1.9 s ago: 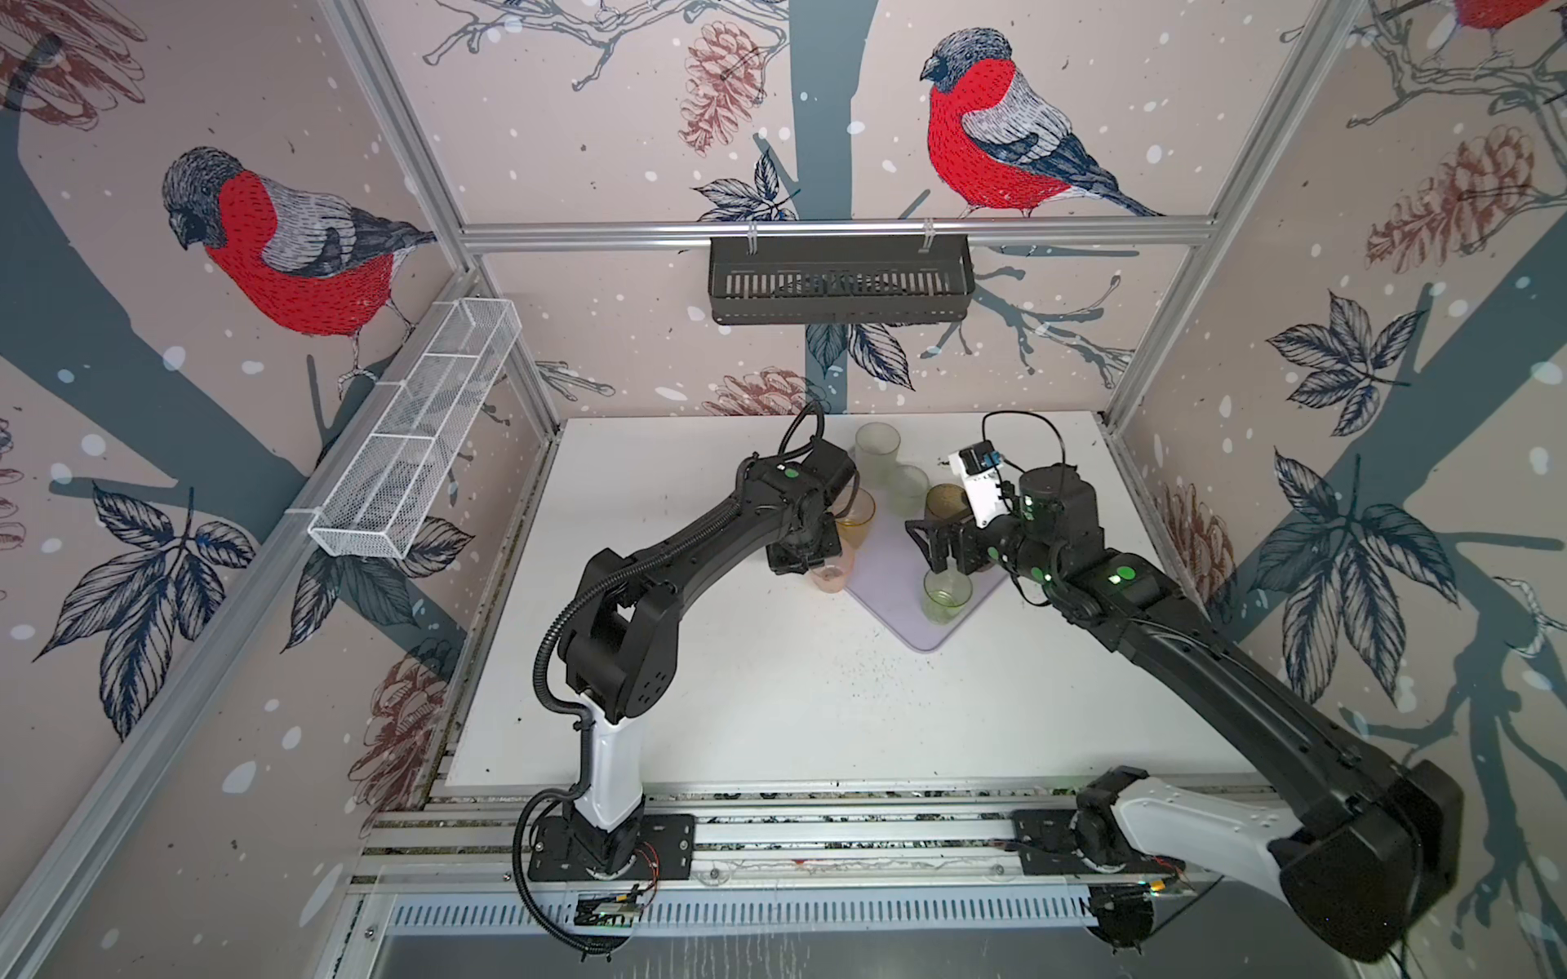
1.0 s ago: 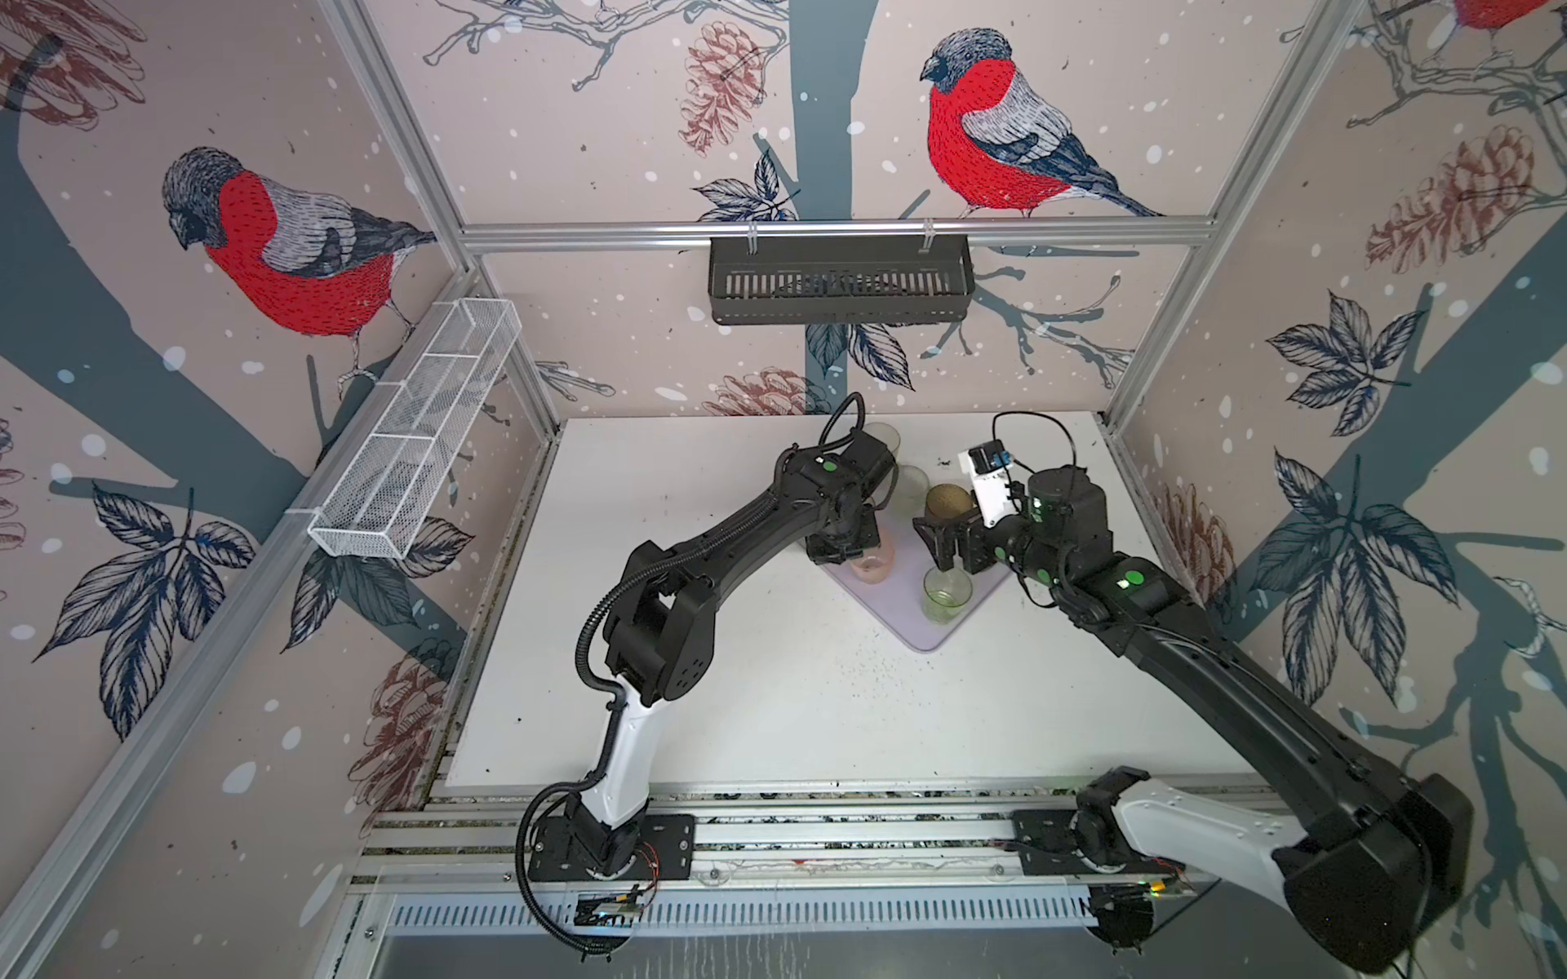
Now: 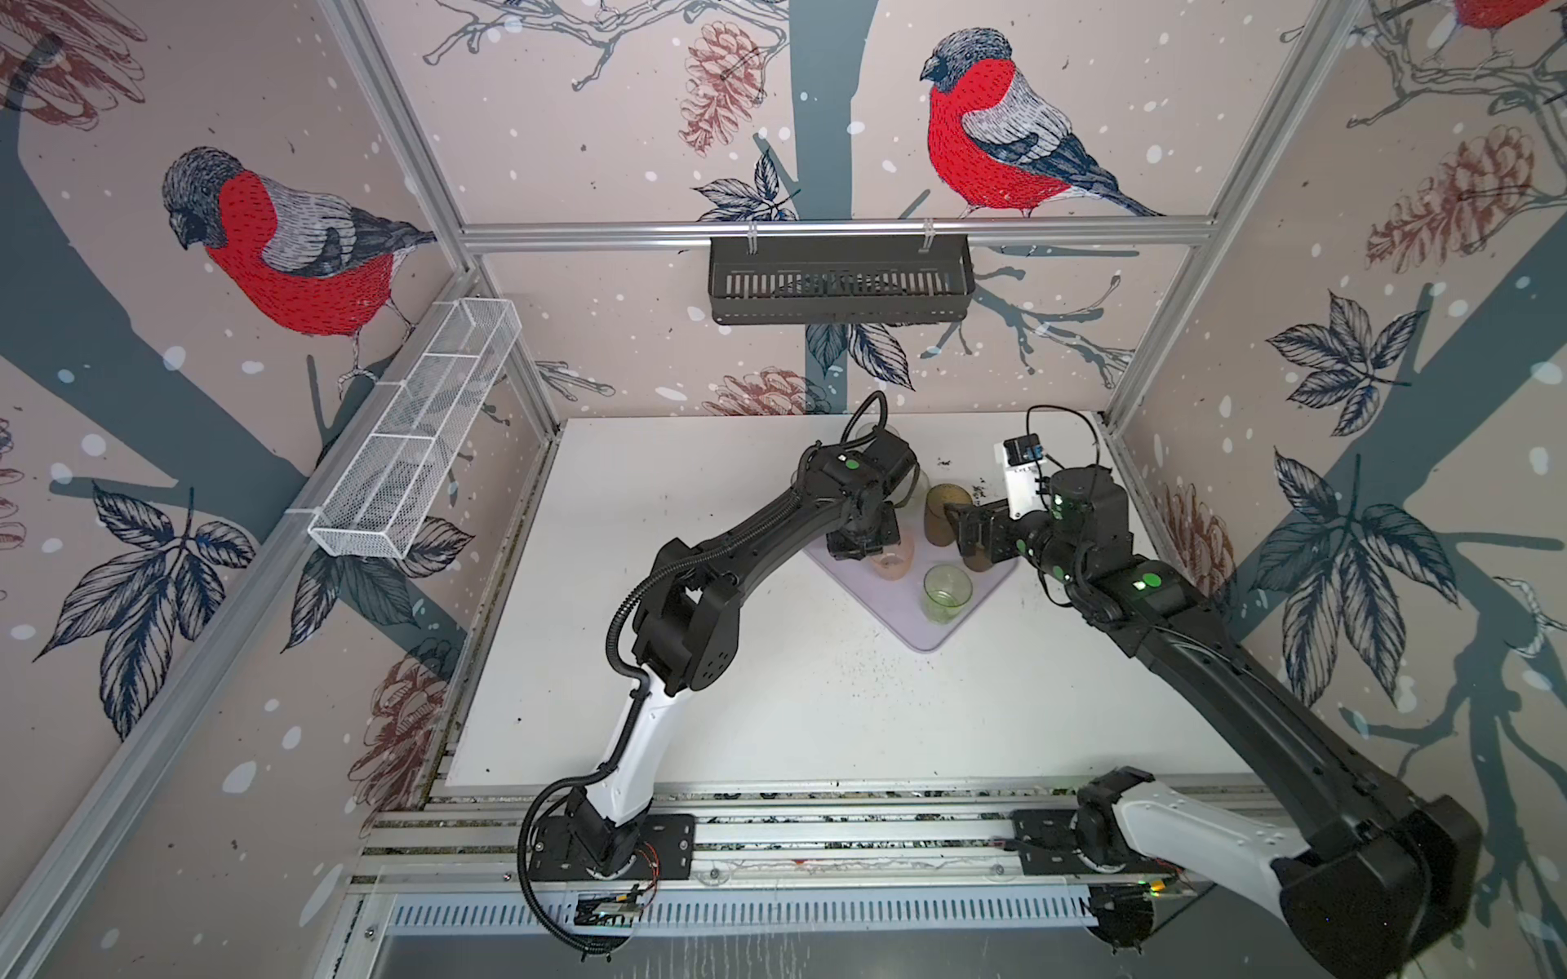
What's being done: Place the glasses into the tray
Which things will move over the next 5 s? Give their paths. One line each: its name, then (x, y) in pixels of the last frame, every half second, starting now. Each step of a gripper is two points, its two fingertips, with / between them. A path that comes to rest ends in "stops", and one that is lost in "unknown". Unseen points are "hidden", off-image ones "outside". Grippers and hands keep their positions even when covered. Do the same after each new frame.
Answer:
robot's left gripper: (868, 550)/(871, 549) (868, 554)/(871, 554) (872, 554)/(874, 554) (873, 555)/(876, 555) (875, 558)/(878, 557) (876, 557)/(878, 556) (876, 558)/(880, 557) (875, 556)/(884, 554) (873, 547)/(888, 545) (863, 529)/(886, 525) (810, 508)/(834, 501)
robot's right gripper: (948, 508)/(1007, 492) (954, 507)/(1015, 495) (955, 507)/(1016, 495) (955, 509)/(1016, 497) (956, 510)/(1017, 498) (956, 510)/(1017, 498) (957, 508)/(1018, 496) (960, 508)/(1022, 496) (960, 508)/(1022, 497) (969, 491)/(1032, 484) (983, 489)/(1044, 497)

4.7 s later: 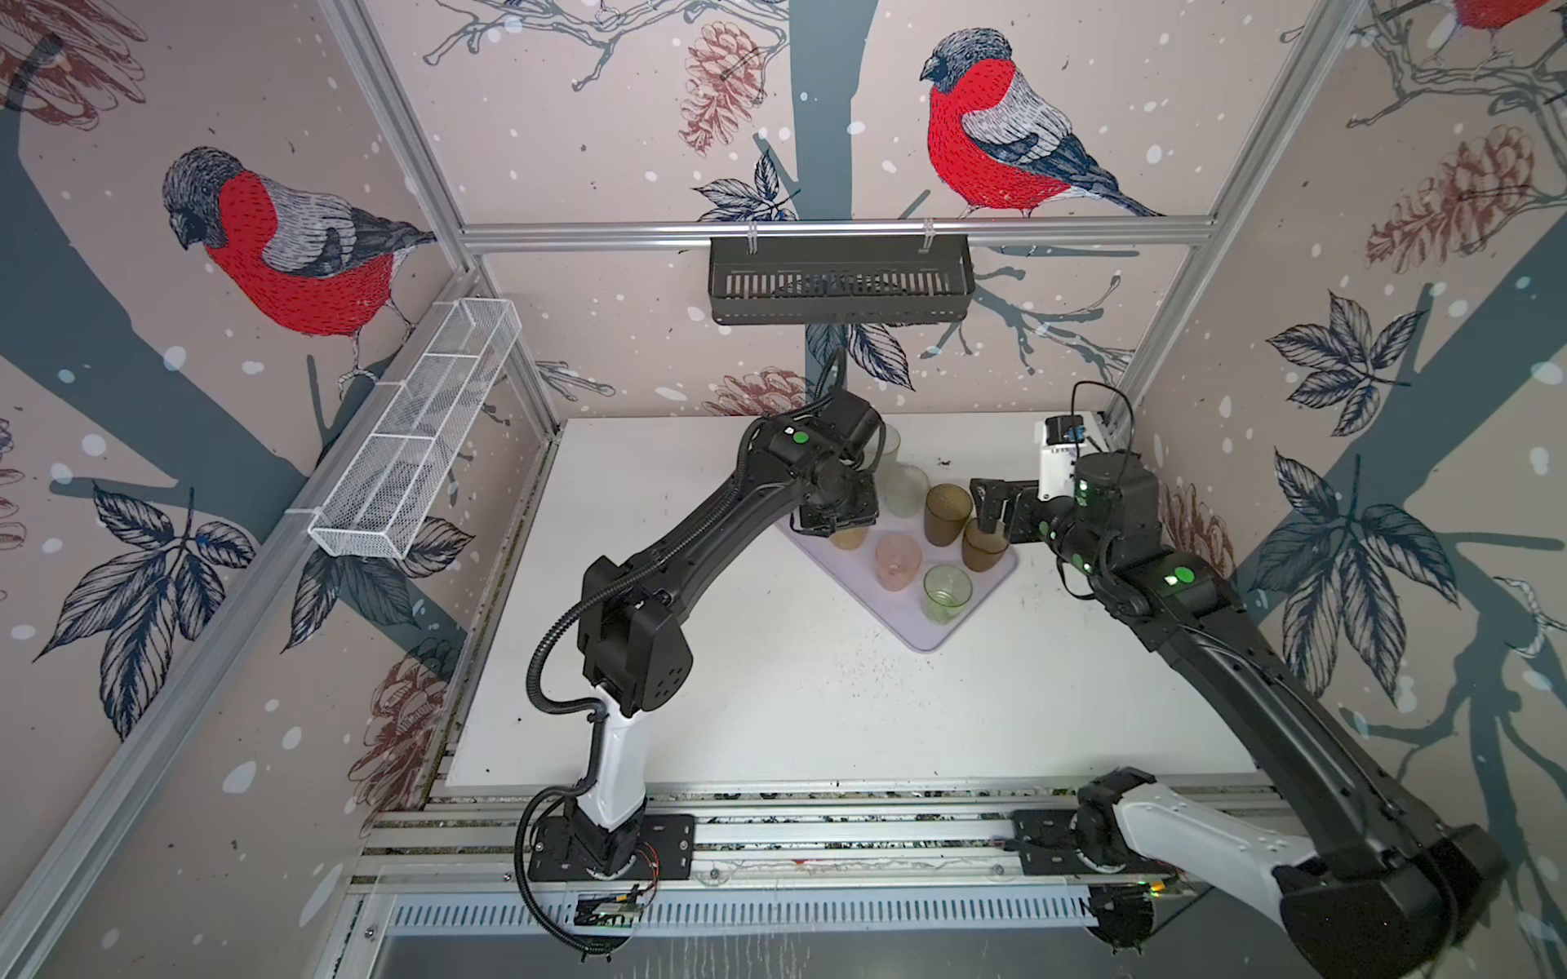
robot's left gripper: (842, 523)/(869, 517) (780, 493)/(803, 484) (745, 499)/(763, 488) (743, 496)/(759, 484) (751, 505)/(766, 494) (755, 512)/(767, 503) (769, 520)/(780, 512) (774, 516)/(780, 513) (774, 514)/(777, 513) (768, 525)/(771, 523) (758, 545)/(760, 543)
robot's right gripper: (975, 485)/(1039, 483) (992, 491)/(1050, 510) (1021, 513)/(1066, 553) (1065, 531)/(1095, 581) (1066, 539)/(1094, 587) (1055, 552)/(1087, 599) stops

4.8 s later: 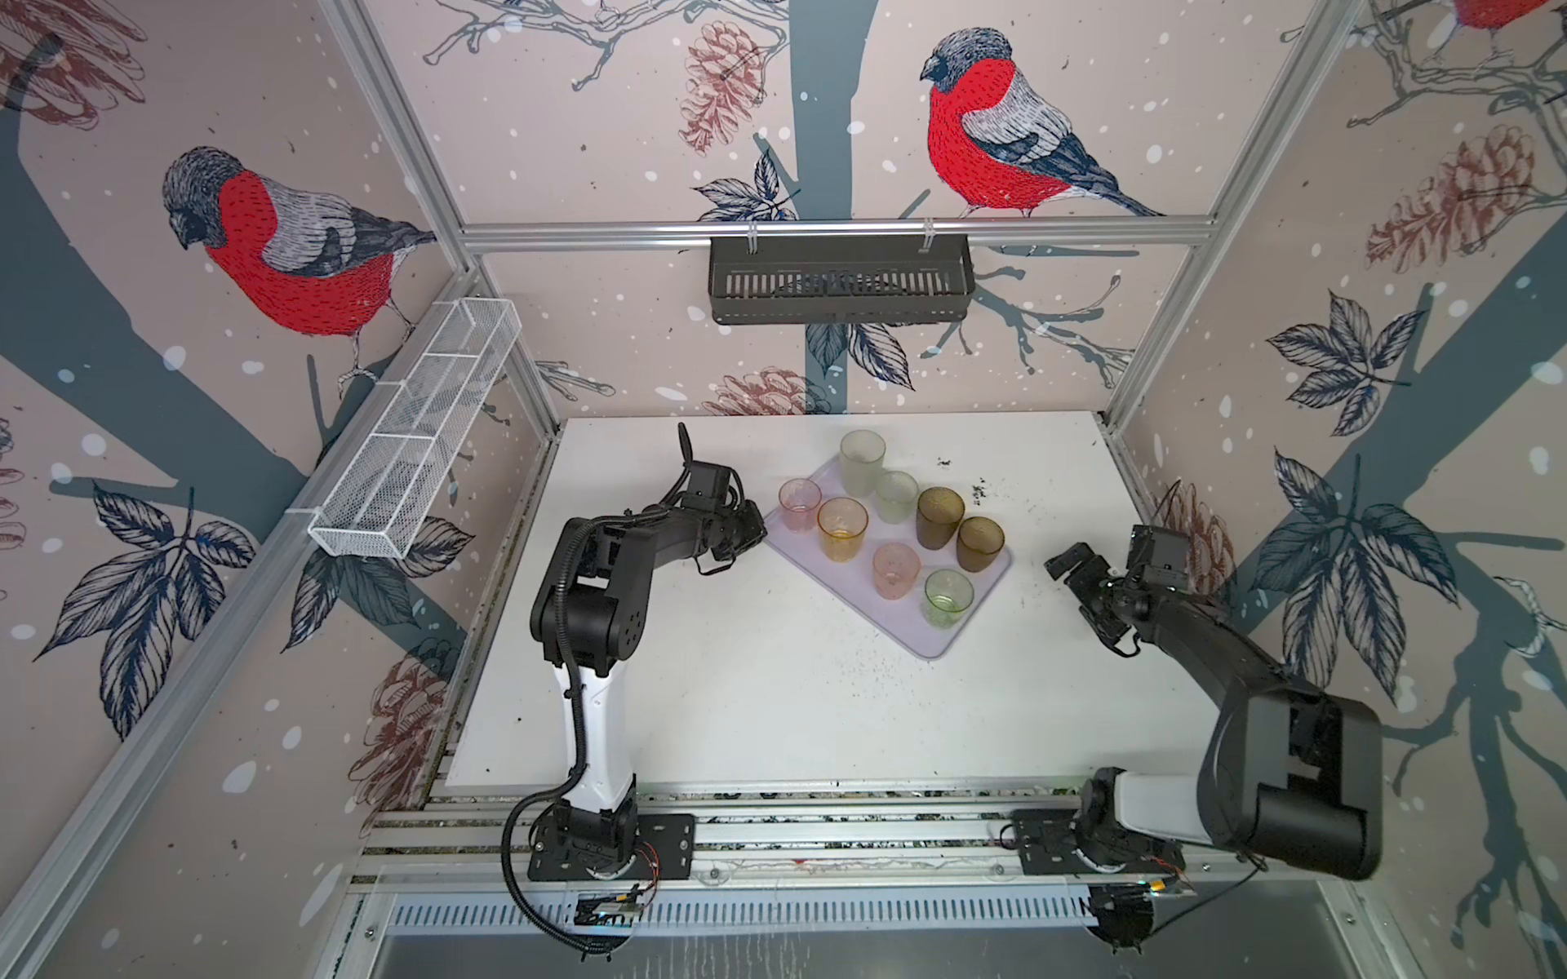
peach pink glass: (894, 570) (892, 578) (889, 590) (889, 616) (890, 630) (891, 634) (891, 634) (890, 633) (889, 632) (883, 626) (876, 614)
lilac tray: (886, 553) (878, 561) (871, 573) (867, 597) (867, 609) (867, 612) (867, 612) (865, 611) (862, 610) (852, 604) (840, 596)
rose pink glass: (798, 502) (788, 516) (778, 533) (774, 556) (772, 570) (771, 577) (771, 578) (770, 578) (767, 578) (759, 580) (747, 582)
amber yellow glass: (842, 526) (834, 538) (829, 553) (826, 577) (824, 592) (823, 597) (823, 597) (822, 597) (820, 597) (814, 595) (803, 593)
green glass: (948, 597) (948, 601) (946, 610) (947, 635) (951, 649) (952, 653) (952, 653) (952, 652) (950, 649) (944, 637) (935, 620)
tall frosted glass: (859, 460) (845, 468) (834, 480) (831, 500) (828, 511) (826, 515) (825, 516) (824, 516) (821, 516) (807, 514) (789, 514)
short frosted glass: (894, 497) (883, 503) (874, 512) (872, 532) (870, 544) (869, 548) (869, 548) (868, 547) (865, 546) (854, 542) (838, 537)
tall brown glass: (938, 516) (930, 521) (922, 527) (921, 548) (921, 561) (921, 565) (921, 565) (919, 564) (916, 561) (906, 553) (890, 543)
short brown glass: (977, 543) (971, 543) (966, 549) (967, 570) (967, 582) (967, 585) (967, 585) (966, 583) (963, 581) (952, 568) (936, 554)
robot's left gripper: (761, 537)/(764, 535) (751, 556)/(754, 554) (744, 574)/(747, 572) (739, 599)/(742, 597) (738, 615)/(740, 613) (714, 625)/(726, 617) (689, 587)/(700, 579) (686, 571)/(714, 553) (676, 573)/(721, 542) (669, 585)/(712, 552) (673, 586)/(706, 559)
robot's right gripper: (1053, 560)/(1087, 605) (1047, 550)/(1082, 592) (1036, 549)/(1067, 585) (1019, 557)/(1047, 592) (1006, 567)/(1026, 594) (1012, 568)/(1027, 591) (1016, 591)/(1022, 600) (1010, 599)/(1011, 600) (1001, 594)/(1001, 594) (989, 576)/(989, 576) (971, 556)/(971, 556)

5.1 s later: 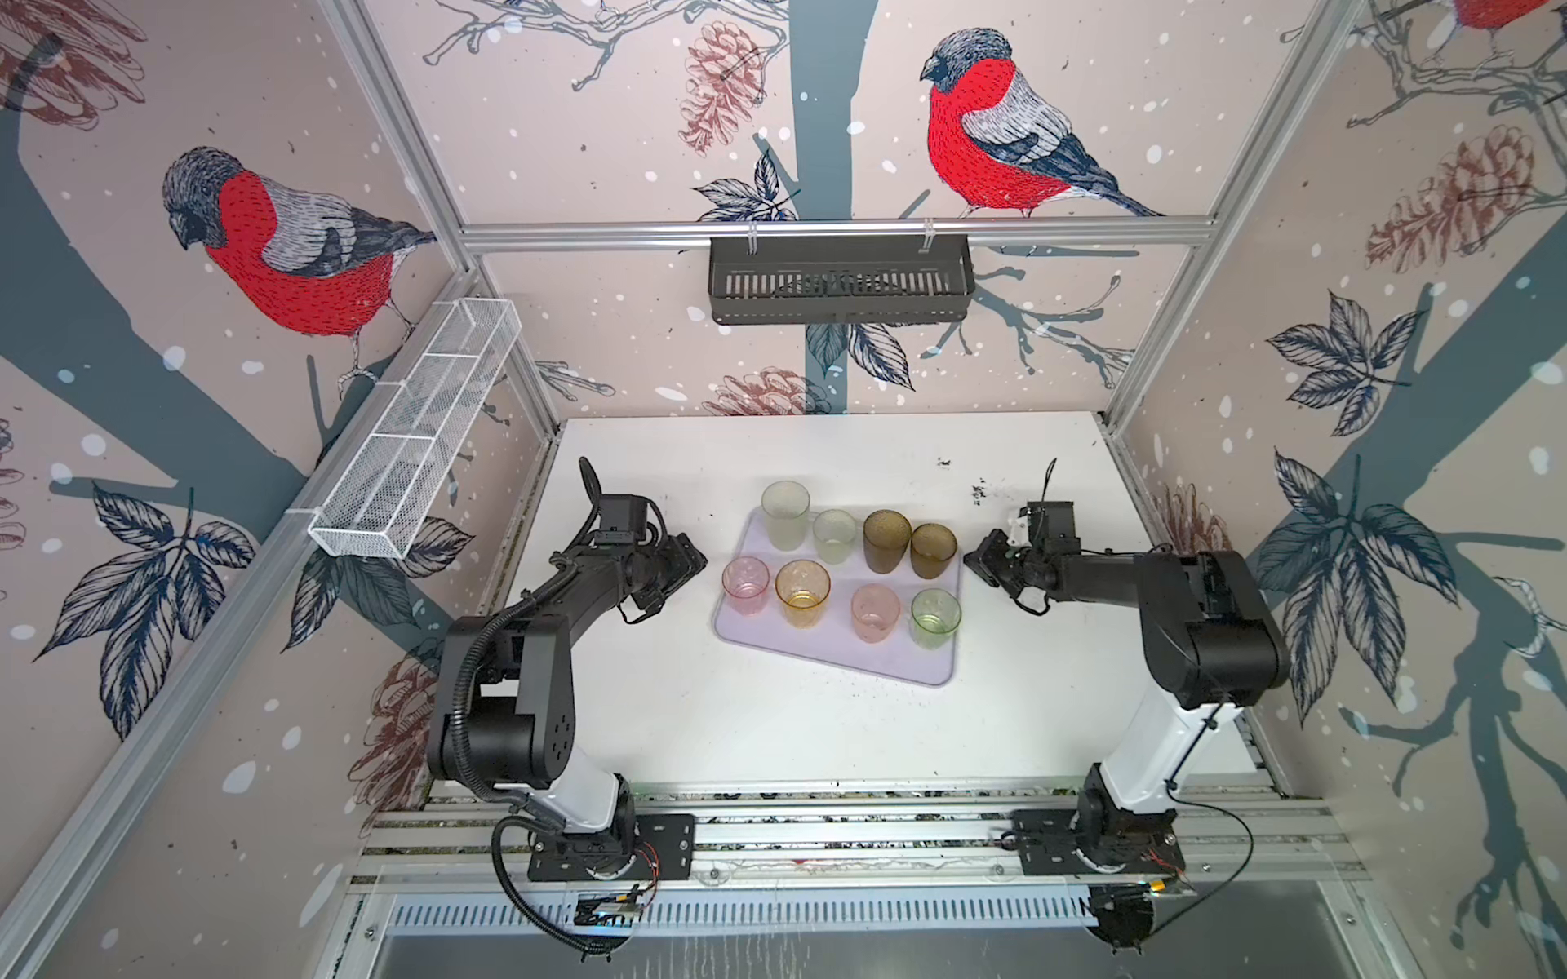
short brown glass: (933, 551) (916, 539) stops
robot's left gripper: (673, 587)/(705, 560) (666, 604)/(697, 575) (665, 611)/(689, 588) (673, 609)/(683, 599) (680, 615)/(683, 612) (692, 623)/(694, 622) (698, 633)/(699, 632) (698, 638)/(699, 637) (706, 640)/(708, 639) (707, 637)/(709, 636) (665, 596)/(676, 588)
robot's right gripper: (967, 553)/(967, 553) (949, 541)/(949, 541) (939, 534)/(939, 534) (939, 532)/(939, 532) (938, 529)/(938, 529) (938, 529)/(938, 529) (947, 530)/(947, 530) (1004, 530)/(1005, 531) (1013, 534)/(1014, 536) (1019, 534)/(1022, 538) (1021, 538)/(1036, 549)

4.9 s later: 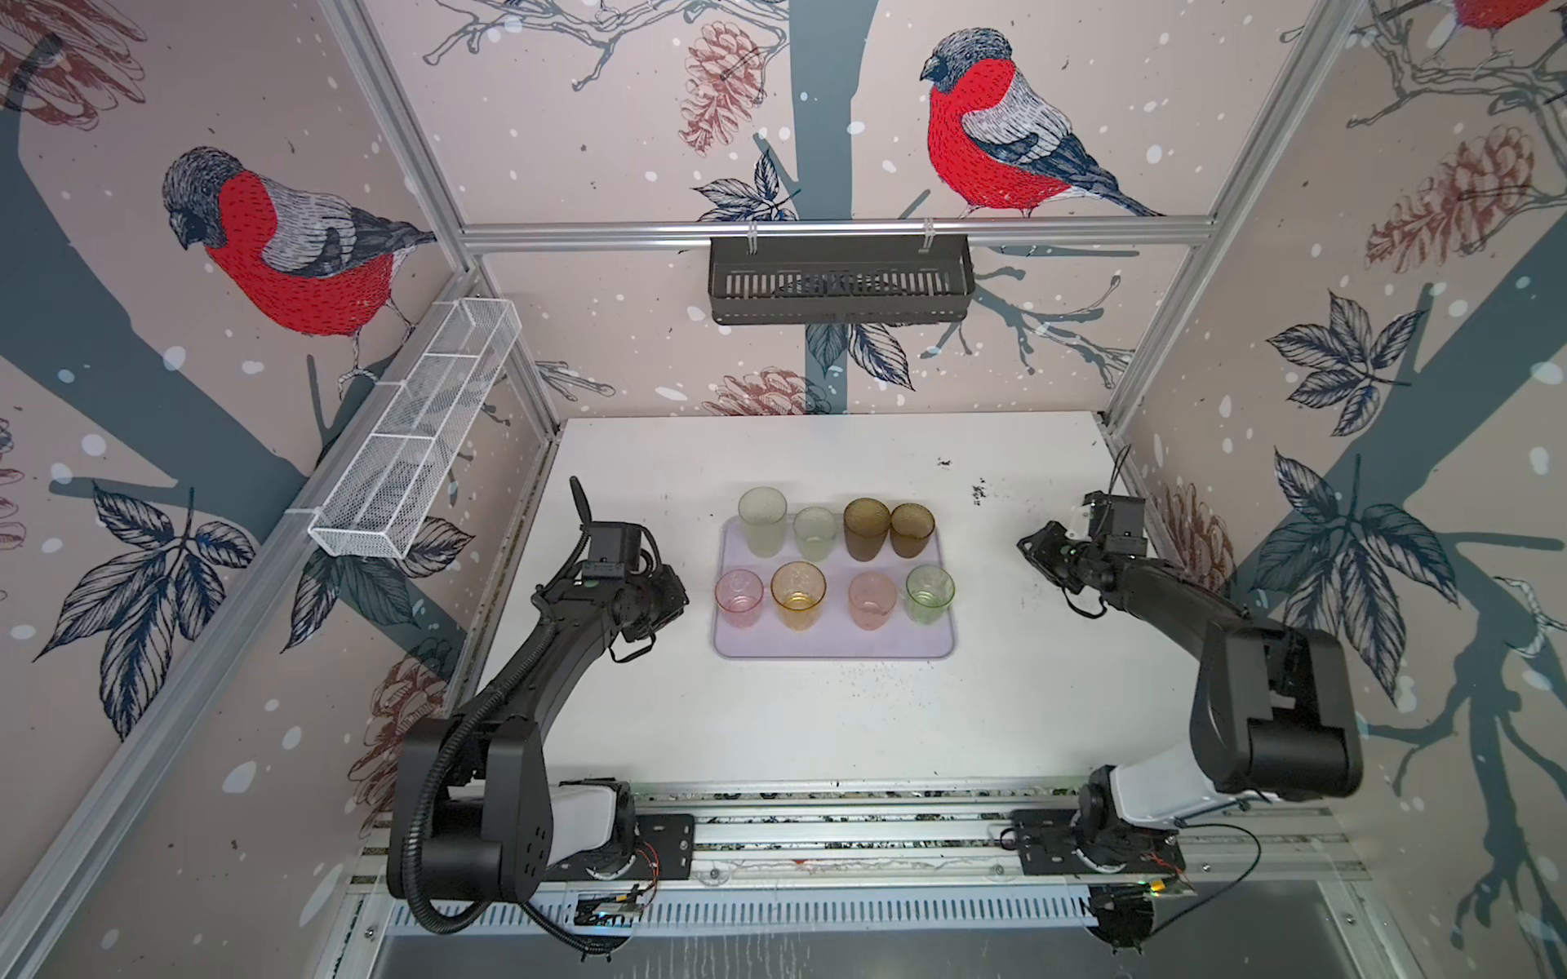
robot's left gripper: (678, 604)/(684, 600) (652, 591)/(672, 579) (626, 599)/(662, 578) (598, 628)/(655, 593) (577, 609)/(636, 574) (548, 623)/(609, 587) (557, 624)/(621, 598) (575, 614)/(637, 595) (578, 592)/(640, 575) (587, 560)/(648, 547) (598, 557)/(658, 549)
robot's right gripper: (1023, 538)/(1033, 547) (1024, 547)/(1051, 563) (1026, 552)/(1066, 568) (1050, 551)/(1108, 574) (1104, 546)/(1164, 582) (1114, 580)/(1173, 621) (1096, 587)/(1157, 618) (1083, 594)/(1145, 620) (1074, 576)/(1136, 598) (1067, 554)/(1128, 573) (1058, 550)/(1118, 568)

